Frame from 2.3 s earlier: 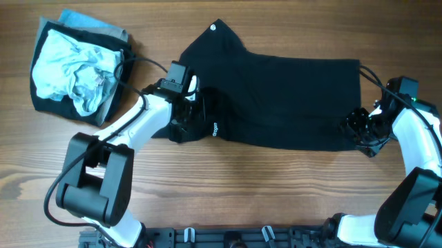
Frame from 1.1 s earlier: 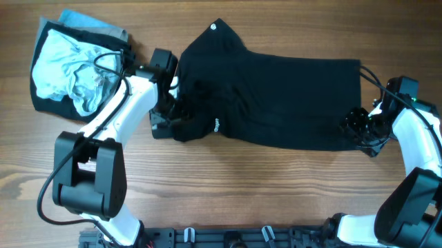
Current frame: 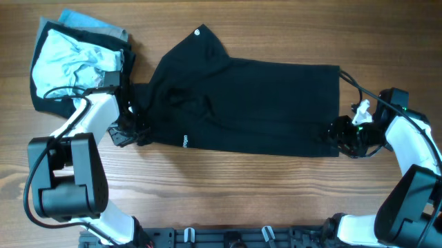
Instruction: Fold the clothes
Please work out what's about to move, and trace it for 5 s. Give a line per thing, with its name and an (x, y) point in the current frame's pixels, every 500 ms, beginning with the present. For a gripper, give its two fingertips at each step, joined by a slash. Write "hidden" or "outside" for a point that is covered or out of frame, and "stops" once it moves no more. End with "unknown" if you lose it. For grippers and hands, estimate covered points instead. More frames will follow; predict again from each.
black t-shirt: (239, 102) (239, 102) (239, 102) (239, 101) (239, 101) (239, 101) (239, 101) (239, 101) (240, 102) (246, 110) (245, 110)
robot's left gripper: (139, 140)/(140, 139) (134, 142)/(143, 138) (134, 142)/(143, 138) (134, 143)/(143, 138) (134, 143)/(143, 138) (134, 143)/(143, 138) (131, 148)/(146, 141) (118, 133)/(146, 120) (115, 133)/(146, 119) (115, 133)/(146, 120) (127, 143)/(148, 135)
robot's right gripper: (320, 135)/(332, 145) (306, 133)/(315, 138) (298, 133)/(307, 140) (300, 127)/(302, 129) (308, 111)/(308, 111) (305, 102)/(309, 108) (315, 119)/(325, 130) (330, 130)/(347, 150) (330, 148)/(331, 149) (337, 158)/(349, 173) (346, 138)/(360, 156)

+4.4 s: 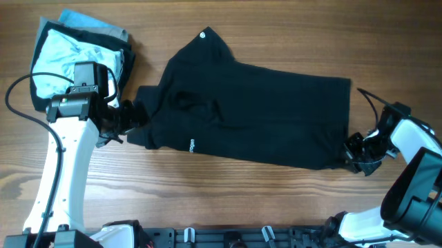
black t-shirt: (246, 110) (245, 110) (244, 112) (240, 115) (239, 118) (238, 121) stops
robot's left gripper: (115, 133)/(146, 119) (123, 142)/(148, 132) (142, 142)/(144, 142) (134, 162)/(134, 162) (126, 168)/(141, 161) (124, 162)/(143, 153) (136, 78)/(154, 75) (168, 55)/(190, 59) (175, 55)/(192, 58) (193, 62)/(193, 62) (175, 49)/(175, 49)
robot's right gripper: (337, 160)/(344, 169) (347, 137)/(360, 155) (340, 145)/(355, 164) (325, 158)/(338, 178) (328, 161)/(329, 162) (342, 144)/(358, 167) (361, 92)/(374, 111) (345, 91)/(360, 107) (339, 93)/(356, 108) (344, 91)/(361, 105) (360, 68)/(377, 79)

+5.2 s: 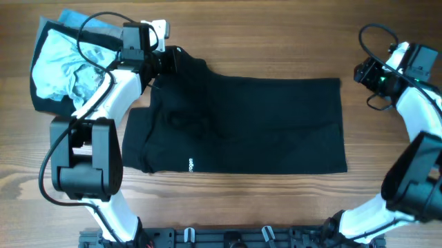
black t-shirt: (237, 121) (237, 121) (237, 121) (235, 126) (233, 139) stops
robot's left gripper: (178, 55)/(178, 55) (181, 61)/(181, 61) (180, 60)/(180, 60) (163, 69)/(163, 69) (154, 112)/(154, 112) (149, 125)/(149, 125) (138, 129)/(160, 126) (171, 100)/(190, 103) (181, 115)/(186, 116) (189, 119)/(192, 120) (199, 149)/(199, 149)
robot's right gripper: (355, 69)/(372, 80) (326, 74)/(342, 80) (332, 82)/(332, 82) (341, 82)/(341, 82) (341, 120)/(341, 121) (349, 133)/(349, 134) (340, 128)/(366, 140) (332, 120)/(357, 133) stops

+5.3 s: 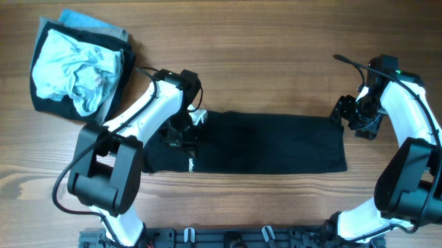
robot's left gripper: (194, 156)/(196, 156) (148, 126)/(160, 123) (153, 144)/(153, 144) (147, 155)/(147, 155) (167, 118)/(183, 115) (200, 132)/(202, 132) (191, 146)/(207, 150) (178, 136)/(209, 139) (176, 127)/(195, 128) (180, 134)/(183, 134) (179, 134)/(182, 133)
robot's right gripper: (332, 121)/(355, 134) (332, 121)/(355, 134) (332, 121)/(355, 133) (332, 120)/(355, 133) (332, 120)/(355, 133) (332, 120)/(355, 133) (332, 120)/(355, 133) (328, 116)/(355, 130) (330, 126)/(347, 134) (329, 139)/(340, 143) (335, 138)/(335, 138)

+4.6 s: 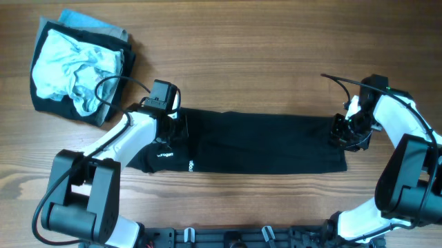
black t-shirt: (234, 142) (234, 142) (234, 142) (234, 142) (234, 142) (235, 141) (233, 143) (231, 145) (240, 141) (271, 129) (249, 134)
robot's left gripper: (180, 134)/(182, 134) (179, 134)/(182, 133) (178, 134)/(183, 133) (178, 134)/(183, 132) (178, 134)/(184, 132) (177, 134)/(183, 132) (171, 134)/(189, 130) (162, 134)/(192, 130) (158, 122)/(189, 118) (147, 129)/(178, 122) (146, 128)/(177, 120)
robot's right gripper: (328, 142)/(337, 146) (339, 135)/(339, 135) (333, 124)/(348, 131) (327, 127)/(340, 133) (331, 131)/(331, 131) (338, 117)/(349, 123) (333, 119)/(358, 136) (319, 126)/(339, 143) (307, 139)/(307, 139) (360, 103)/(361, 104) (297, 104)/(298, 104)

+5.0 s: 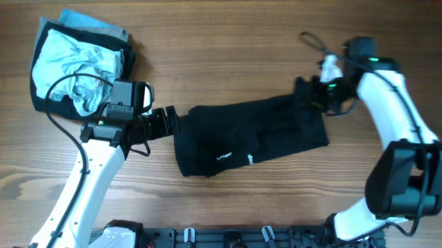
black t-shirt: (249, 134) (244, 136) (244, 136) (244, 136) (244, 136) (244, 136) (245, 136) (248, 136) (215, 134) (218, 131) (220, 132)
robot's left gripper: (146, 128)/(177, 120) (146, 128)/(177, 120) (145, 128)/(177, 120) (147, 127)/(176, 121) (147, 129)/(176, 122) (160, 138)/(190, 130) (181, 144)/(207, 138) (211, 156)/(214, 156) (165, 150)/(165, 150) (203, 117)/(204, 117) (222, 134)/(235, 139)
robot's right gripper: (297, 104)/(298, 104) (268, 116)/(270, 116) (259, 115)/(271, 116) (275, 124)/(275, 124) (256, 117)/(257, 117) (262, 135)/(262, 135) (261, 134)/(261, 135) (261, 134)/(261, 134) (261, 123)/(261, 123) (265, 120)/(265, 120) (280, 119)/(281, 119)

